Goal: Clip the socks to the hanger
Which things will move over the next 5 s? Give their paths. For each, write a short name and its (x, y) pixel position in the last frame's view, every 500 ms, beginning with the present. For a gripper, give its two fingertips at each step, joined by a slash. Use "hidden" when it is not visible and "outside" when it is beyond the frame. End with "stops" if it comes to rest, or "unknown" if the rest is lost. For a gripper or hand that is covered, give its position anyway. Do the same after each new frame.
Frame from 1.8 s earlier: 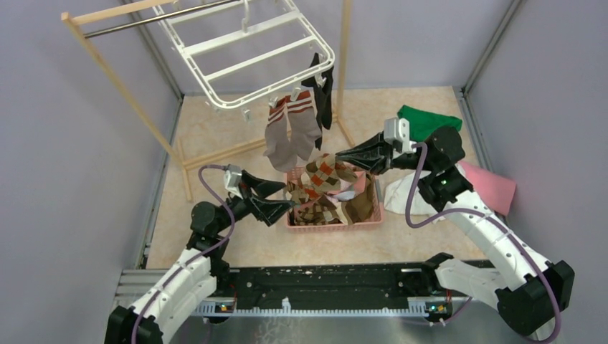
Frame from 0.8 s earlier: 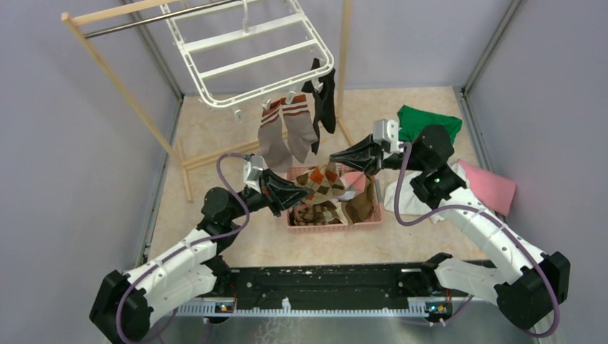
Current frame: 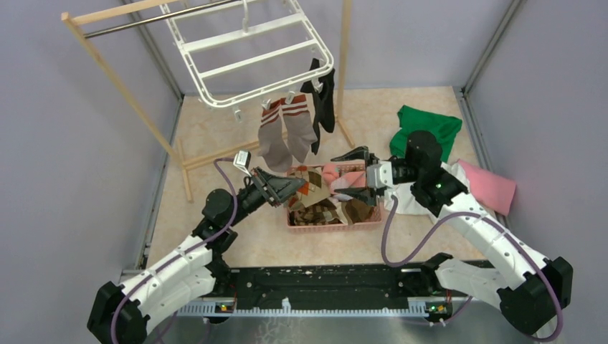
brown and orange argyle sock: (308, 188) (305, 191) (303, 195) (306, 193) (306, 191) (303, 193) (300, 193) (298, 191) (296, 189) stops
robot's left gripper: (304, 180)/(304, 180) (303, 176)/(303, 176) (302, 178)/(302, 177) (272, 186)/(281, 189) (274, 174)/(292, 196) (298, 166)/(308, 185) (304, 174)/(304, 174) (287, 174)/(287, 174) (286, 168)/(286, 168) (280, 166)/(281, 170) (247, 153)/(269, 175)
robot's right gripper: (333, 189)/(330, 161) (317, 201)/(313, 178) (312, 178)/(312, 177) (316, 177)/(316, 176) (315, 175)/(315, 174) (315, 176)/(315, 176) (313, 177)/(313, 176) (311, 178)/(308, 162) (299, 172)/(297, 162) (294, 165)/(294, 164) (291, 164)/(291, 164)

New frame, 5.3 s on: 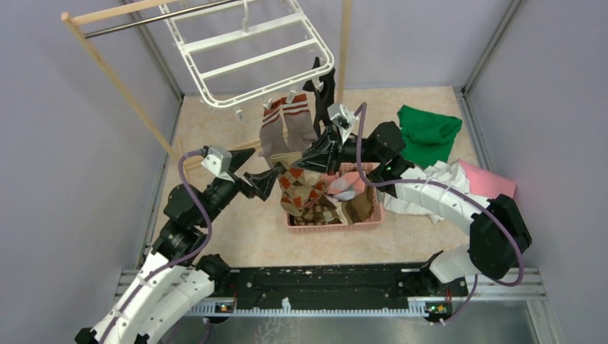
brown and orange argyle sock: (298, 185) (300, 186) (301, 186) (301, 186) (301, 186) (301, 186) (301, 186) (301, 186) (301, 186) (295, 184) (270, 170)
robot's left gripper: (254, 149)/(280, 165) (216, 167)/(239, 168) (227, 151)/(248, 169) (216, 124)/(238, 144) (232, 115)/(250, 136) (228, 105)/(246, 122) (234, 101)/(250, 116) (236, 99)/(249, 112) (240, 102)/(246, 108) stops
robot's right gripper: (292, 163)/(292, 162) (301, 160)/(301, 160) (304, 165)/(304, 165) (303, 166)/(303, 166) (301, 168)/(301, 168) (301, 168)/(301, 167) (301, 168)/(301, 167) (301, 168)/(301, 167) (300, 168)/(300, 168) (293, 165)/(293, 165) (266, 149)/(266, 148)

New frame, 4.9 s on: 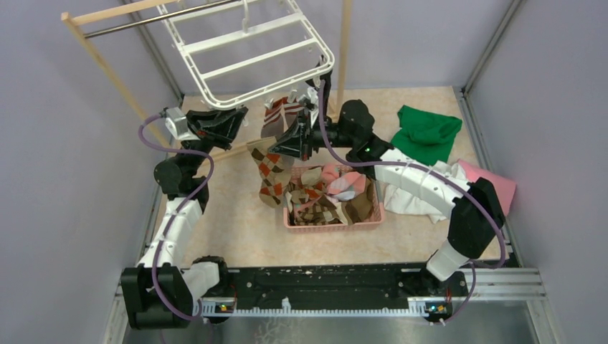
brown and orange argyle sock: (271, 171) (265, 164) (257, 158) (257, 155) (257, 153) (258, 150) (262, 151) (264, 154) (262, 149) stops
robot's left gripper: (242, 104)/(245, 106) (242, 104)/(245, 106) (242, 104)/(245, 106) (242, 104)/(245, 106) (242, 104)/(245, 106) (242, 104)/(245, 107) (238, 99)/(249, 111) (228, 110)/(249, 129) (223, 140)/(249, 157) (219, 157)/(245, 165) (226, 167)/(249, 171)
robot's right gripper: (267, 149)/(267, 149) (258, 146)/(258, 145) (251, 136)/(251, 136) (251, 135)/(251, 135) (251, 129)/(251, 129) (254, 126)/(254, 126) (254, 127)/(254, 126) (257, 131)/(257, 130) (266, 142)/(267, 132) (276, 157)/(279, 139) (279, 163)/(281, 145)

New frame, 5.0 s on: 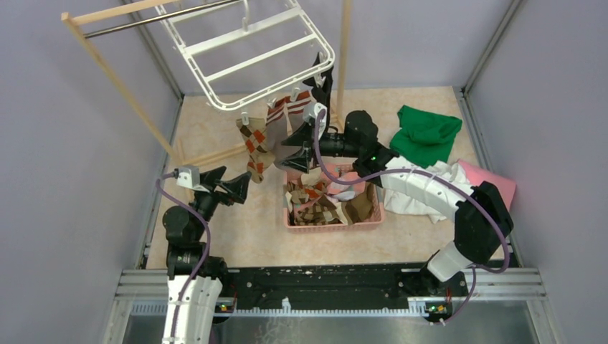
brown and orange argyle sock: (257, 148) (249, 145) (247, 146) (278, 148) (316, 121) (325, 103) (330, 96) (333, 91) (331, 90) (328, 95) (323, 104)
robot's left gripper: (225, 167)/(249, 171) (224, 165)/(248, 170) (222, 166)/(246, 169) (222, 165)/(246, 169) (229, 160)/(251, 167) (239, 160)/(258, 168) (240, 157)/(258, 167) stops
robot's right gripper: (277, 162)/(280, 144) (261, 155)/(265, 140) (246, 140)/(247, 137) (278, 128)/(278, 128) (324, 102)/(325, 102) (331, 80)/(331, 79) (330, 74)/(330, 73) (332, 56)/(333, 56) (331, 66)/(331, 66) (331, 64)/(333, 62) (330, 76)/(336, 71)

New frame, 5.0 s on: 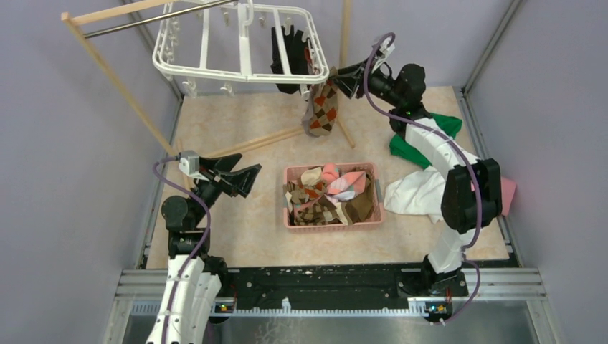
brown and orange argyle sock: (323, 105) (320, 128) (308, 129) (305, 139) (297, 145) (287, 148) (289, 145) (294, 141) (299, 137) (301, 135) (306, 136)
brown and orange argyle sock: (306, 194) (306, 194) (306, 194) (306, 194) (306, 194) (306, 194) (306, 194) (306, 194) (306, 193) (309, 189) (324, 180)
robot's left gripper: (241, 154)/(259, 163) (242, 154)/(260, 163) (245, 153)/(262, 161) (249, 155)/(264, 163) (249, 158)/(264, 166) (250, 162)/(264, 168) (250, 162)/(264, 168) (250, 162)/(264, 169) (245, 162)/(262, 169) (244, 163)/(261, 169) (257, 165)/(269, 173)
robot's right gripper: (331, 77)/(337, 71) (340, 93)/(347, 81) (343, 123)/(347, 111) (338, 181)/(338, 166) (326, 219)/(322, 210) (321, 215)/(318, 208) (325, 217)/(323, 212) (321, 201)/(319, 192) (316, 196)/(315, 190) (317, 190)/(317, 189) (340, 170)/(340, 170)

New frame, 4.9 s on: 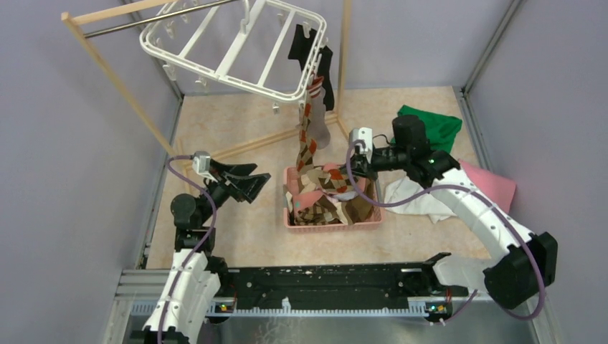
brown and orange argyle sock: (324, 180) (325, 181) (324, 183) (322, 184) (319, 187) (315, 189) (306, 194) (303, 197) (307, 202) stops
robot's left gripper: (256, 164)/(268, 173) (279, 174)/(284, 179) (303, 190)/(303, 176) (310, 185)/(307, 166) (310, 176)/(310, 174) (304, 179)/(304, 179) (301, 186)/(301, 186) (306, 191)/(306, 191) (302, 194)/(302, 194) (301, 198)/(301, 198) (287, 178)/(298, 205)
robot's right gripper: (340, 170)/(340, 170) (339, 172)/(339, 171) (334, 167)/(334, 166) (328, 174)/(328, 173) (324, 181)/(324, 181) (331, 199)/(330, 188) (331, 194)/(333, 178) (329, 204)/(329, 173) (328, 200)/(329, 170) (325, 190)/(325, 189) (326, 174)/(326, 174)

